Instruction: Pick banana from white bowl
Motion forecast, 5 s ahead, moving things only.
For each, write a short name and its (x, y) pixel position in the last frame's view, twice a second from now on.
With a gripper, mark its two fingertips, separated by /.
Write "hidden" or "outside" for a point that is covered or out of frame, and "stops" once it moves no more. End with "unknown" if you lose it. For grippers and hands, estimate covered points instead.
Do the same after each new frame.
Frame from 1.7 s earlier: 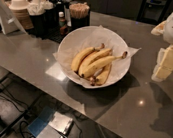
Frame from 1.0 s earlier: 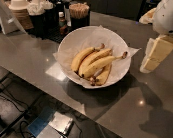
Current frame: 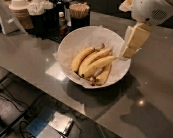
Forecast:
robot gripper: (123, 59)/(120, 9) (127, 56)/(122, 15) (132, 52)/(124, 22) (129, 56)/(121, 19) (112, 63)/(105, 22) (96, 68)/(92, 25) (96, 69)/(94, 26) (95, 69)/(95, 28) (93, 64)/(94, 34) (91, 59)/(91, 42) (90, 56)/(89, 47)

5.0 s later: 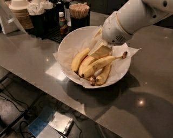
robot gripper: (90, 56)/(89, 47) (91, 58)/(90, 46) (91, 60)/(90, 45) (92, 62)/(89, 44) (95, 63)/(89, 46) (98, 64)/(89, 48) (96, 63)/(89, 49) (94, 64)/(88, 50) (93, 63)/(87, 48) (93, 63)/(85, 46) (94, 65)/(84, 43)

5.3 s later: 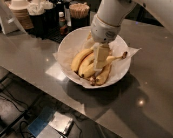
long-stemmed yellow banana: (101, 64) (101, 64) (101, 64) (98, 65) (98, 65) (98, 65) (98, 64) (98, 64) (98, 64) stops
robot gripper: (97, 70)/(86, 48) (98, 72)/(90, 53) (96, 75)/(93, 60) (95, 74)/(92, 61) (95, 74)/(92, 61) (95, 74)/(92, 61) (95, 74)/(92, 61) (95, 73)/(92, 60) (95, 73)/(91, 58) (93, 72)/(90, 60) (92, 73)/(89, 60)

